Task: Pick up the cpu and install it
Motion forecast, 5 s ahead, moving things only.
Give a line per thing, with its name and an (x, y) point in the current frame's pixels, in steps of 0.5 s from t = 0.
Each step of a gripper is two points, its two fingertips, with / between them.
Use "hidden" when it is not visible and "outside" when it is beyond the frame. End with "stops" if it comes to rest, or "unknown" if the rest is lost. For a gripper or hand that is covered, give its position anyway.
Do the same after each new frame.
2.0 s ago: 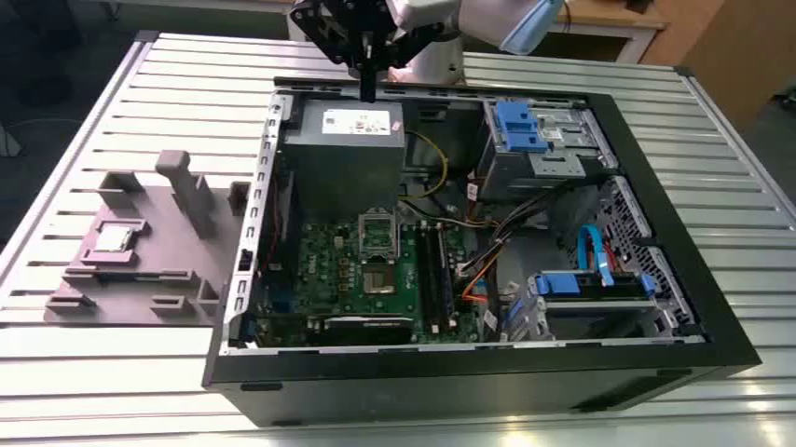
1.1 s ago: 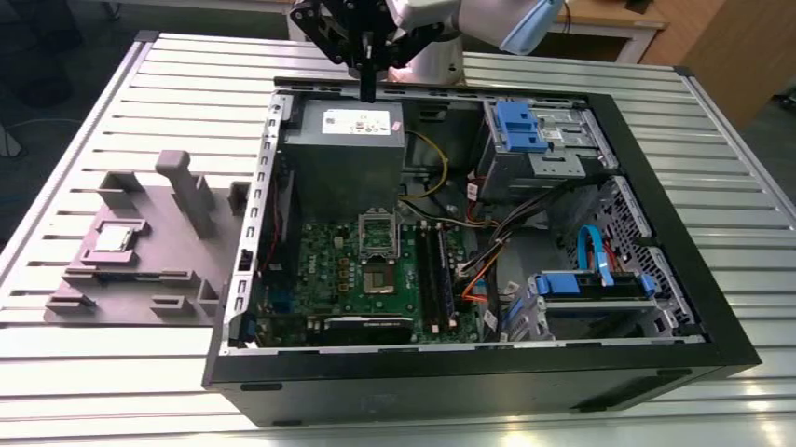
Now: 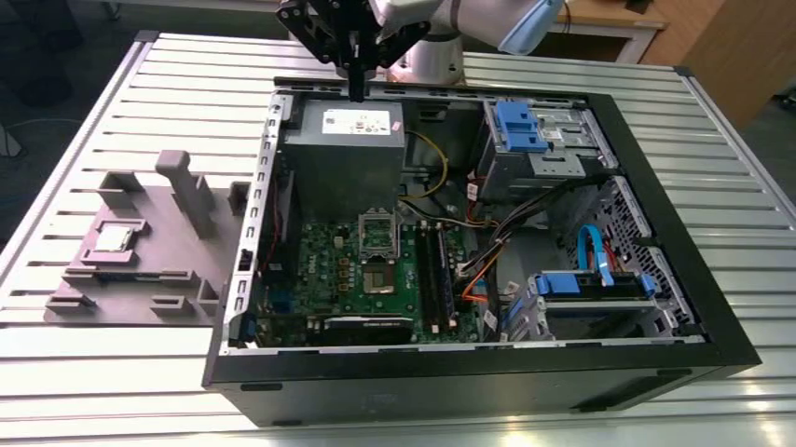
gripper: (361, 102)/(361, 102) (354, 102)/(353, 102) (347, 102)/(346, 102) (337, 102)/(336, 102) (325, 102)/(325, 102) (314, 102)/(313, 102) (306, 102)/(306, 102) (297, 102)/(297, 102) stops

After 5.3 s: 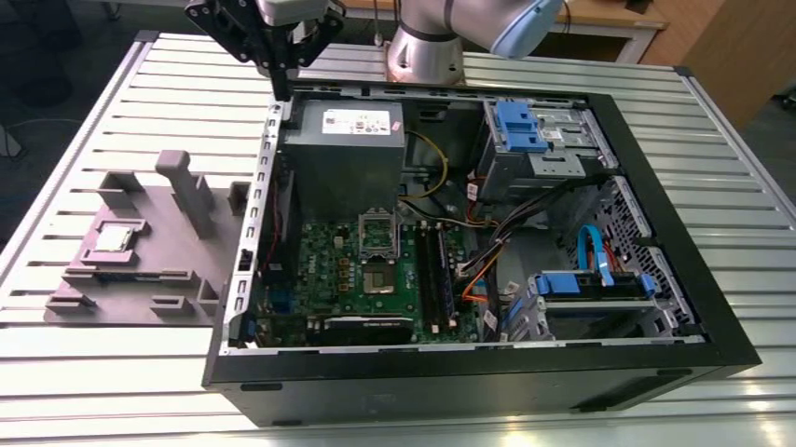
gripper: (287, 102)/(287, 102) (278, 103)/(277, 103) (266, 104)/(266, 104) (250, 104)/(250, 104) (239, 104)/(239, 104) (231, 105)/(231, 105) (225, 105)/(225, 105) (218, 105)/(218, 105) stops

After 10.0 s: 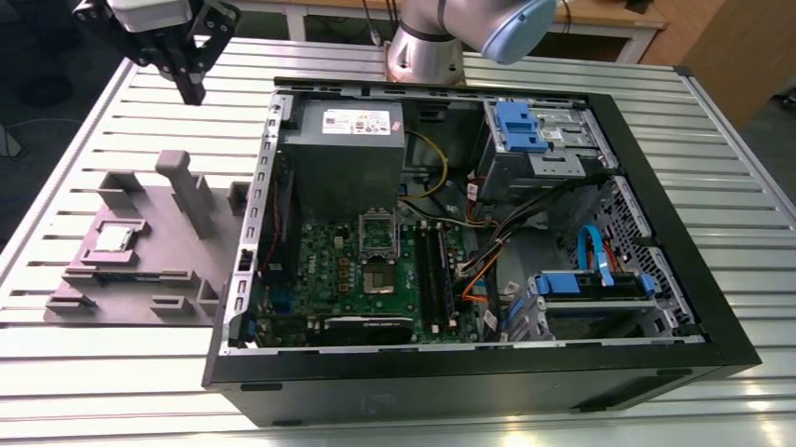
gripper: (199, 108)/(198, 108) (190, 109)/(190, 109) (180, 111)/(180, 111) (169, 113)/(169, 113) (158, 115)/(157, 115) (148, 118)/(148, 118) (142, 123)/(141, 123) (136, 130)/(136, 130) (136, 131)/(136, 131) (136, 133)/(135, 133) (134, 141)/(134, 141)

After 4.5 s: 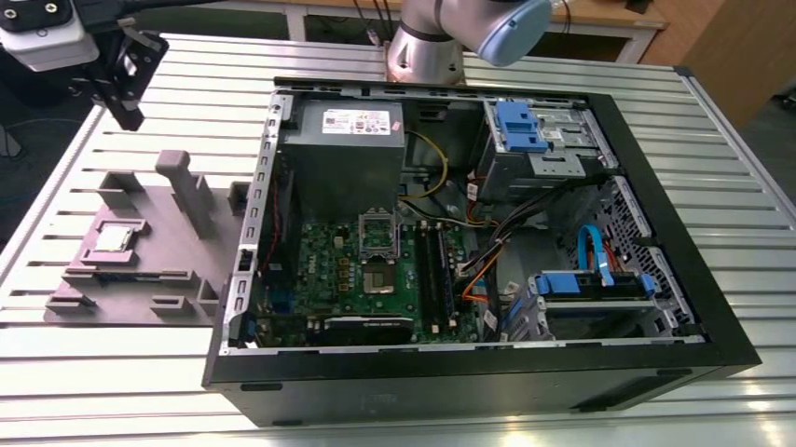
gripper: (136, 133)/(135, 133) (134, 141)/(134, 141) (132, 150)/(132, 150) (129, 159)/(129, 159) (126, 168)/(126, 168) (123, 176)/(123, 176) (122, 181)/(122, 181) (119, 184)/(119, 184) (118, 186)/(118, 186) (113, 187)/(113, 187) (108, 189)/(108, 189)

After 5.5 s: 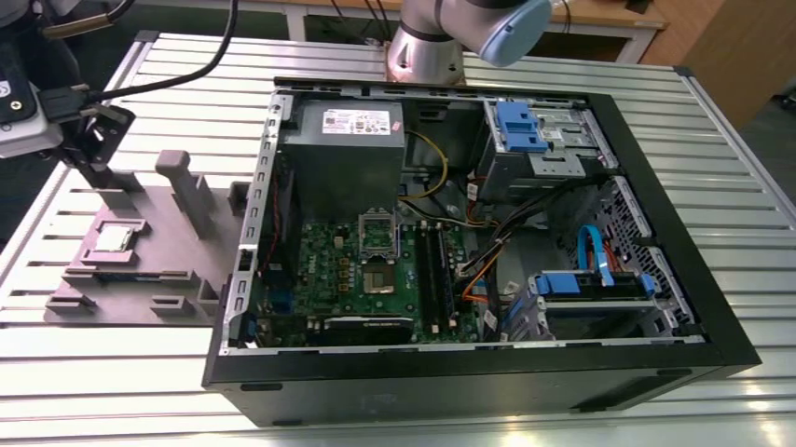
gripper: (106, 192)/(106, 192) (104, 196)/(104, 196) (102, 198)/(102, 198) (98, 200)/(98, 200) (97, 201)/(97, 201) (97, 201)/(97, 201) (97, 202)/(97, 202) (96, 205)/(96, 205) (95, 209)/(95, 209) stops

